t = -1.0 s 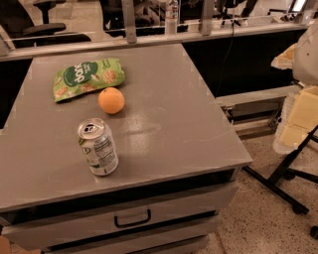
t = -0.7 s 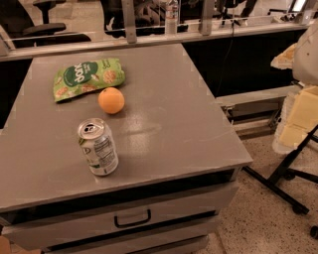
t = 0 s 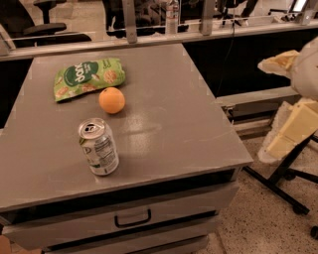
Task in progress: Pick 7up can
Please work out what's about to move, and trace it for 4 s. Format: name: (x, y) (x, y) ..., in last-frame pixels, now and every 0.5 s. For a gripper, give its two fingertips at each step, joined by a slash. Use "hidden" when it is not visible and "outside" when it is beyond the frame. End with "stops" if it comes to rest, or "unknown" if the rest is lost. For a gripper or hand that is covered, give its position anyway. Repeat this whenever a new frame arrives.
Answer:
silver and green 7up can: (98, 147) (98, 147) (98, 147) (98, 147) (98, 147) (98, 147) (98, 147) (97, 148) (89, 150)
robot gripper: (259, 66)/(262, 158) (239, 70)/(237, 166) (218, 75)/(212, 171) (198, 81)/(187, 174) (169, 90)/(154, 179) (145, 98)/(123, 182) (127, 105)/(97, 187) (104, 119)/(81, 173) (87, 126)/(72, 160)

